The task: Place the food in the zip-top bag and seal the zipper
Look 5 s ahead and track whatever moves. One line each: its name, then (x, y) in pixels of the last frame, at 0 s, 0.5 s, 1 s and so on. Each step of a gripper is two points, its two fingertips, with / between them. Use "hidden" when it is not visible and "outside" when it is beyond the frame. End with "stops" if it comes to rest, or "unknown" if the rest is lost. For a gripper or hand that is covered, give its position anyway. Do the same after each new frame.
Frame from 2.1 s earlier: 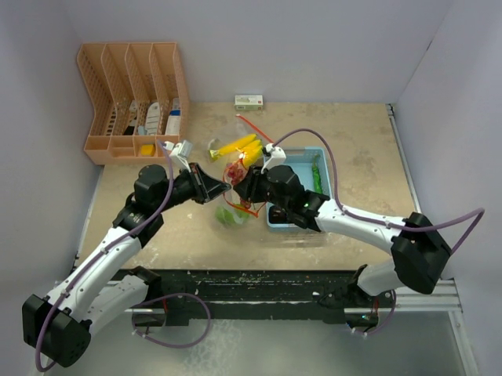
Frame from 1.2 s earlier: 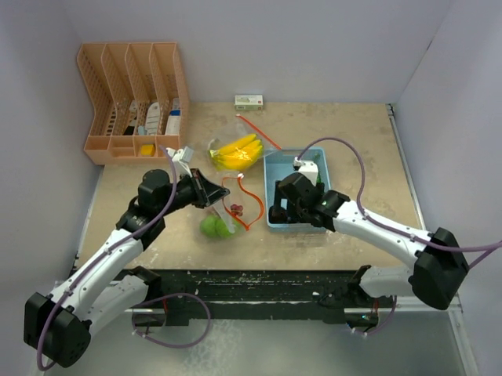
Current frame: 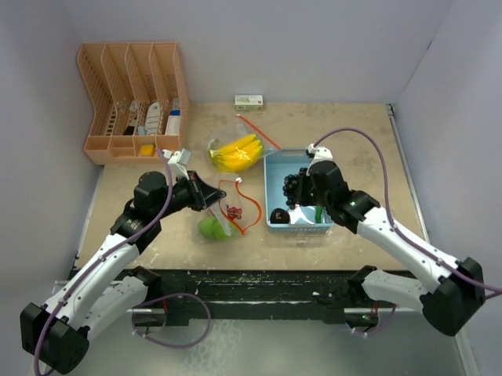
black grape bunch: (292, 189) (238, 200) (231, 205) (198, 218) stops
dark purple round fruit: (279, 217) (280, 218) hidden hidden hidden hidden (300, 201) (286, 203) (258, 204) (238, 206) (241, 211)
robot's right gripper: (292, 192)/(295, 192) (239, 202)/(241, 201) (218, 209)/(233, 200) (244, 201)/(269, 191) (287, 211)/(315, 210) (289, 210)/(316, 209) (289, 196)/(309, 195) (290, 193)/(307, 193) (245, 189)/(260, 184) (223, 202)/(238, 196) (225, 195)/(250, 188)

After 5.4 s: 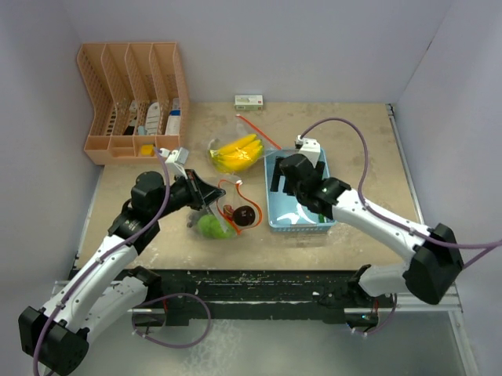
long green chili pepper: (320, 190) (320, 190) (321, 190) (313, 192) (308, 192) (306, 192) (304, 192) (304, 192) (301, 192) (294, 184) (286, 174)
robot's right gripper: (275, 180)/(302, 182) (293, 181)/(320, 181) (299, 181)/(324, 181) (291, 185)/(313, 184) (288, 177)/(308, 175) (297, 181)/(299, 180) (297, 168)/(304, 167) (287, 182)/(303, 179) (288, 174)/(293, 173) (300, 160)/(301, 160) (303, 142)/(305, 142)

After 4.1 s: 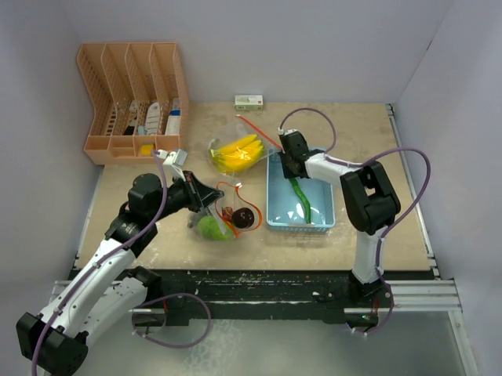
clear zip-top bag with orange zipper: (227, 209) (227, 209) (227, 209) (225, 210) (221, 212) (217, 214) (216, 216) (215, 215) (214, 215) (215, 214) (218, 212)
long green chili pepper: (300, 192) (292, 182) (284, 171) (265, 176) (243, 194) (226, 209) (227, 214) (221, 217) stops
round green fruit: (220, 229) (220, 229) (220, 229) (219, 230) (216, 230) (214, 230) (215, 232) (211, 224) (207, 217) (212, 213) (221, 203)
robot's right gripper: (290, 173)/(291, 173) (304, 141)/(305, 141) (295, 143)/(296, 142) (259, 143)/(260, 143) (243, 158)/(244, 157) (223, 189)/(224, 189) (228, 203)/(229, 202) (216, 216)/(217, 216) (221, 202)/(222, 201) (213, 200)/(214, 200) (202, 224)/(220, 216)

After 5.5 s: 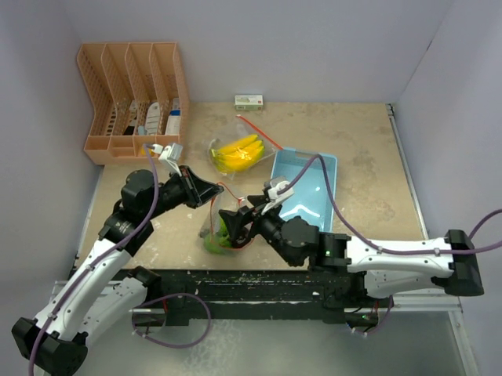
dark purple round fruit: (239, 238) hidden hidden hidden hidden hidden (227, 235) (231, 236) (235, 237) (238, 238) (241, 239)
long green chili pepper: (224, 226) (221, 225) (220, 225) (219, 223) (218, 221) (217, 219) (218, 218) (222, 218) (226, 218) (230, 218) (231, 219)
round green fruit: (223, 226) hidden hidden hidden hidden hidden hidden hidden hidden hidden (228, 214)
robot's right gripper: (220, 211)/(246, 197) (237, 226)/(252, 214) (215, 258)/(224, 242) (206, 248)/(210, 240) (224, 218)/(225, 217) (209, 210)/(212, 209) (229, 191)/(233, 191) (228, 198)/(256, 194) (222, 199)/(250, 188) (238, 205)/(262, 195) (230, 214)/(248, 203)

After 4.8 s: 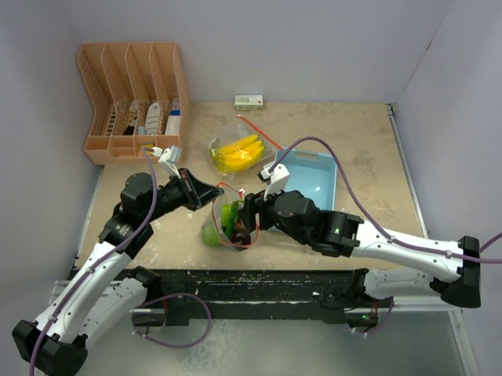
long green chili pepper: (232, 219) (229, 220) (231, 212) (234, 203) (233, 206) (231, 211) (230, 213) hidden hidden hidden (226, 228)
robot's right gripper: (237, 211)/(255, 201) (225, 212)/(238, 204) (230, 203)/(232, 201) (245, 180)/(248, 178) (228, 193)/(231, 190) (222, 205)/(224, 203) (228, 210)/(231, 208) (212, 232)/(227, 214) (218, 228)/(241, 203) (235, 223)/(253, 210) (235, 236)/(240, 232)

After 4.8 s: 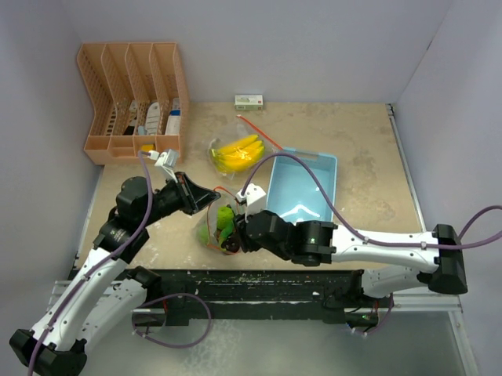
clear zip-top bag with orange zipper: (220, 222) (225, 218) (229, 214) (231, 216) (234, 219) (239, 225) (244, 226) (255, 228) (267, 229) stops
red grape bunch: (234, 237) (236, 230) (237, 223) (240, 223) (244, 224) (249, 229) (252, 231) hidden hidden hidden hidden
black grape bunch: hidden hidden (244, 232) (246, 236) (249, 241) (247, 245) (240, 244) stops
dark purple round fruit: (231, 244) (235, 236) (237, 229) (240, 232) (244, 235) (252, 241) (257, 243) (266, 245) (275, 247) stops
long green chili pepper: (226, 231) (227, 223) (226, 217) (229, 219) (233, 220) (237, 224) (240, 225) (248, 222) (257, 219) stops
round green fruit: (208, 233) (222, 236) (235, 237) (235, 241) (235, 246) (237, 252) (239, 252) (243, 252) (249, 251) stops
round green fruit: (224, 215) (225, 216) (225, 217) (227, 218) (228, 220) (233, 226) (234, 228) (239, 227) (245, 224) stops
robot's left gripper: (219, 193)/(219, 193) (215, 199)/(215, 199) (217, 201)/(217, 201) (223, 193)/(229, 195) (185, 186)/(203, 192) (197, 189)/(213, 186) (222, 185)/(229, 190) (225, 193)/(227, 201) (222, 197)/(224, 207) (223, 201)/(226, 210) (224, 202)/(227, 211)
robot's right gripper: (235, 234)/(244, 227) (234, 221)/(234, 221) (222, 194)/(222, 194) (226, 197)/(226, 197) (238, 208)/(238, 208) (245, 215)/(245, 215) (245, 216)/(245, 216) (240, 213)/(260, 196) (247, 183)/(277, 176) (260, 192)/(286, 187) (271, 200)/(273, 200)

